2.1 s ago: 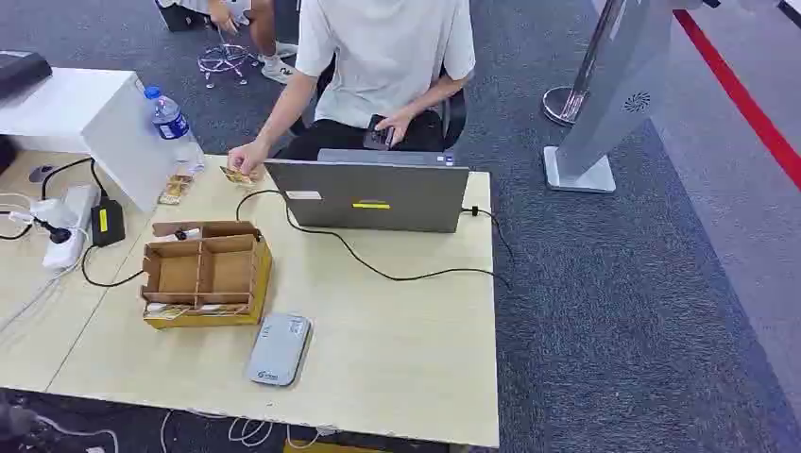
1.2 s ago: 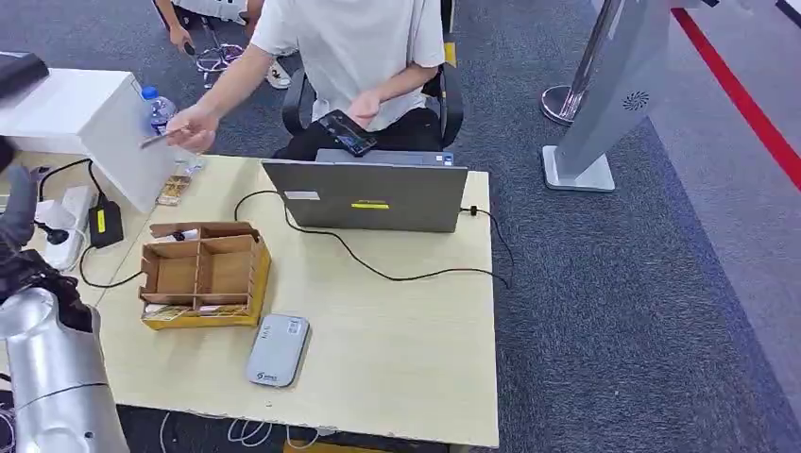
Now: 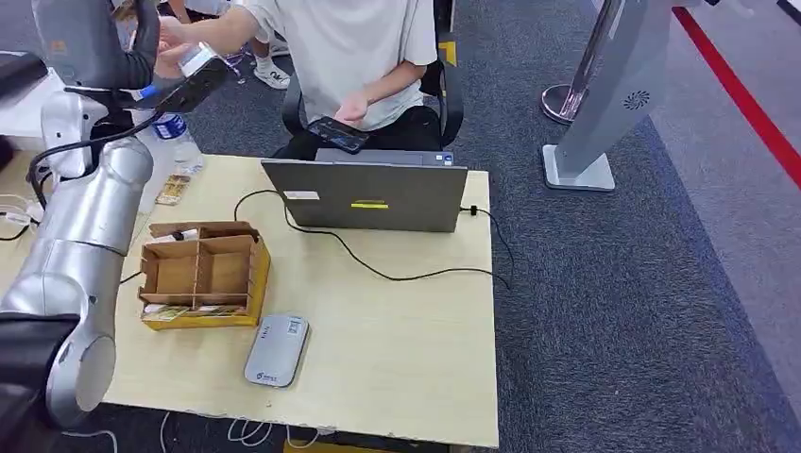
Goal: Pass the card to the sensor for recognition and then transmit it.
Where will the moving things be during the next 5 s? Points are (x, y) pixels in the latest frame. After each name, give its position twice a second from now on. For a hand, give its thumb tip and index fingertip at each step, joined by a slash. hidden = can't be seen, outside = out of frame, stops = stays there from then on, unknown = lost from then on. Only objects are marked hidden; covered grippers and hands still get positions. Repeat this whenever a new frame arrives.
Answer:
gold patterned card: hidden (176, 21) (249, 223) (264, 270) hidden hidden hidden hidden hidden hidden hidden
black smartphone: (338, 134) (338, 143) (337, 151) (342, 154) (364, 126) (365, 129) (366, 130) (367, 130) (367, 130) (368, 130) (373, 126)
left robot hand: (148, 6)/(128, 2) (188, 21)/(170, 9) (247, 240)/(255, 230) (268, 283)/(273, 272) (295, 323)/(303, 315) (268, 328)/(277, 319) (279, 335)/(287, 326) (289, 339)/(296, 332) (295, 336)/(303, 328) (290, 261)/(298, 249) (250, 116)/(252, 101)
human hand on the left: (159, 43)/(153, 54) (324, 126)/(307, 156) (325, 134)/(317, 155) (329, 143)/(318, 158) (344, 120)/(339, 134) (358, 118)/(347, 140) (349, 122)/(344, 142) (346, 124)/(343, 143) (346, 125)/(344, 143) (345, 126)/(345, 144) (276, 92)/(277, 114)
human hand on the right: (340, 116)/(340, 129) (330, 121)/(333, 135) (332, 123)/(324, 136) (387, 145)/(394, 153) (382, 120)/(387, 140) (383, 124)/(389, 139) (385, 125)/(390, 142) (383, 126)/(390, 143) (382, 124)/(389, 143) (380, 120)/(389, 141) (382, 117)/(392, 134)

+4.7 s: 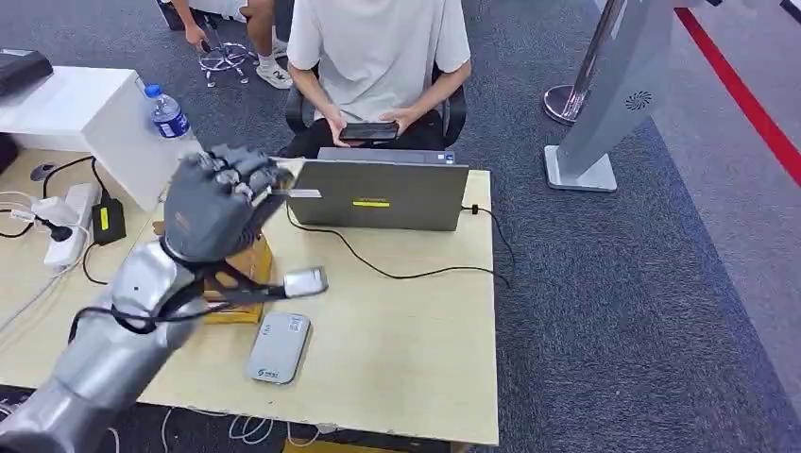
gold patterned card: (284, 173) hidden hidden (243, 175) (244, 183) stops
left robot hand: (280, 191)/(289, 176) (230, 66)/(227, 51) (248, 123)/(241, 73) (267, 179)/(255, 94) (245, 325)/(252, 257) (210, 343)/(223, 269) (215, 336)/(228, 263) (221, 329)/(233, 257) (227, 330)/(241, 258) stops
human hand on the left: (345, 126)/(347, 145) (229, 69)/(230, 94) (236, 117)/(232, 130) (243, 165)/(234, 165) (302, 129)/(295, 136) (355, 121)/(350, 141) (356, 121)/(351, 141) (357, 121)/(352, 140) (358, 121)/(354, 140) (360, 121)/(358, 138) (361, 122)/(361, 137)

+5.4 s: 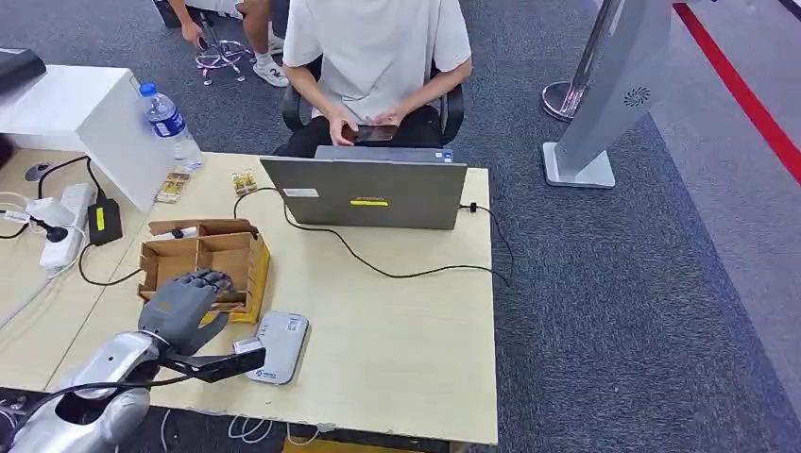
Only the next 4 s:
gold patterned card: (223, 308) (221, 305) (216, 289) (204, 208) (237, 109) (263, 88) (283, 92) (317, 101) (351, 110)
left robot hand: (227, 314)/(230, 284) (223, 306)/(227, 296) (212, 292)/(215, 282) (198, 215)/(199, 204) (234, 118)/(235, 99) (267, 98)/(269, 68) outside outside outside
human hand on the left: (357, 128)/(350, 144) (359, 127)/(352, 142) (358, 124)/(353, 140) (355, 123)/(355, 139) (314, 119)/(333, 134) (270, 96)/(293, 119) (280, 89)/(293, 114) (316, 97)/(321, 119) (351, 106)/(348, 124)

